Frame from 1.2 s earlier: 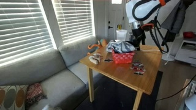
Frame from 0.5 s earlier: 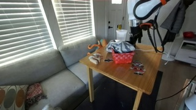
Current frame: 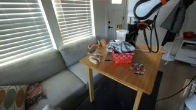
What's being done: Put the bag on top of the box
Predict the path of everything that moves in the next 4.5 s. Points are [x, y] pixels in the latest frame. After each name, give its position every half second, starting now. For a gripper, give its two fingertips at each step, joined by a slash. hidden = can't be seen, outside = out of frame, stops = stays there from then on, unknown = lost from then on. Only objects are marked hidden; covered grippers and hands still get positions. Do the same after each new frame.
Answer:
black zippered bag: [130, 46] [130, 44] [130, 43] [130, 41] [127, 36] [124, 34] [124, 41] stops
gripper: [134, 41]/[129, 45] [130, 43]/[127, 45] [127, 47]/[127, 47] [127, 45]/[127, 46] [126, 40]/[126, 40] [125, 40]/[125, 40] [129, 47]/[129, 48] [129, 50]/[129, 50] [129, 44]/[132, 48] [135, 36]/[138, 41]

